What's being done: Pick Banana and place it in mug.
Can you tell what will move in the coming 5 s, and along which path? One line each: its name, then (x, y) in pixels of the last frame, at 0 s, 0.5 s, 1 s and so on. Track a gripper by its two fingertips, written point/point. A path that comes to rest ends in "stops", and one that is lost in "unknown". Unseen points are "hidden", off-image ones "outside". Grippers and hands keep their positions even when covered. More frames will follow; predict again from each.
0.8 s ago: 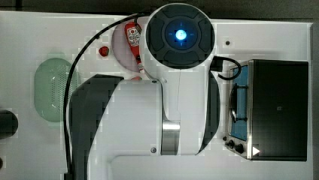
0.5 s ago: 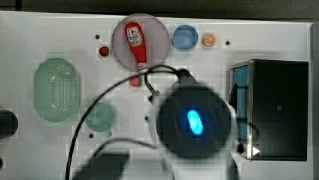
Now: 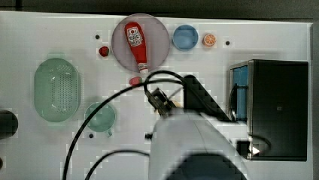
peeled yellow banana: (166, 106) hidden (166, 106) (166, 106) hidden hidden hidden (182, 110) (165, 112) (104, 123) hidden
gripper: (187, 130)/(163, 101) (181, 120)/(160, 106) (183, 116)/(162, 110) (184, 102)/(164, 99) (177, 113)/(159, 111) (171, 109)/(162, 108) (176, 104)/(167, 103) (188, 113)/(176, 111) (183, 118)/(168, 114) (115, 116)/(101, 112) (84, 121)/(73, 117)

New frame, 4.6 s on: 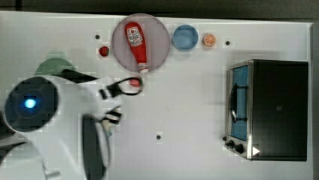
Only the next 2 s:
gripper: (109, 114)/(96, 110) (85, 122)/(75, 119) (98, 121)/(89, 116) (104, 122)/(84, 111) (106, 119)/(85, 107)

